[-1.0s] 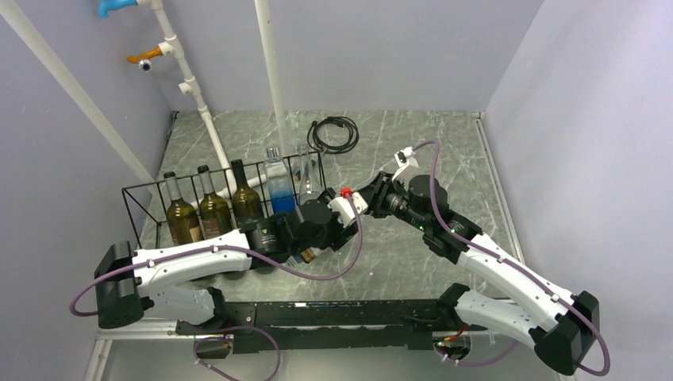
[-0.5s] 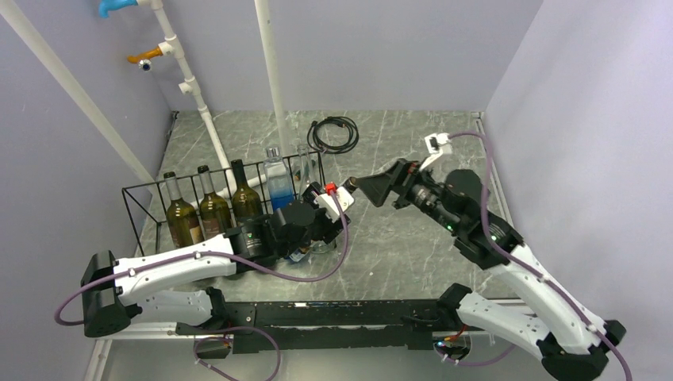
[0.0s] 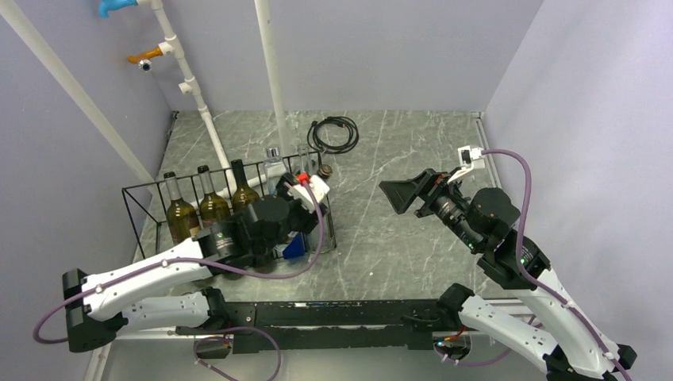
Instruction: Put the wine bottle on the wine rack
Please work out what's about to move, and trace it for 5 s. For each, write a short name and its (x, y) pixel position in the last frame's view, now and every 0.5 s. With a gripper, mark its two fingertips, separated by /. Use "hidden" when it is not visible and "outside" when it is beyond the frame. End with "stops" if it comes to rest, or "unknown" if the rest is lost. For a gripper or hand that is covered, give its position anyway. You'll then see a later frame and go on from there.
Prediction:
clear glass bottle with dark cap: (292, 215) (205, 219) (168, 227) hidden hidden (155, 237) (151, 238) (150, 238) (152, 238) hidden (154, 237)
robot's left gripper: (301, 185)/(321, 203) (206, 167)/(235, 176) (149, 187)/(183, 191) (136, 185)/(167, 184) (133, 214)/(161, 207) (126, 226)/(150, 213) (124, 233)/(147, 219) (115, 237)/(145, 217) (120, 226)/(152, 204) (119, 210)/(153, 187) (208, 158)/(240, 166)
robot's right gripper: (382, 181)/(407, 179) (381, 186)/(408, 182) (385, 198)/(413, 190) (393, 204)/(421, 192) (389, 208)/(416, 193) (386, 209)/(413, 194) (386, 209)/(412, 194) (385, 209)/(412, 194) (387, 206)/(415, 192) (403, 194)/(434, 185) (447, 184)/(482, 184)

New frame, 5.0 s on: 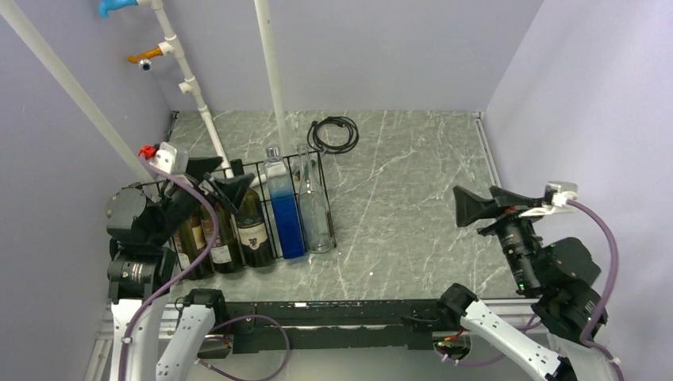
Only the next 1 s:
robot's left gripper: (223, 158)/(253, 173) (229, 184)/(253, 234) (188, 192)/(227, 241)
robot's right gripper: (456, 185)/(491, 185) (479, 186)/(514, 187) (499, 186)/(531, 189)

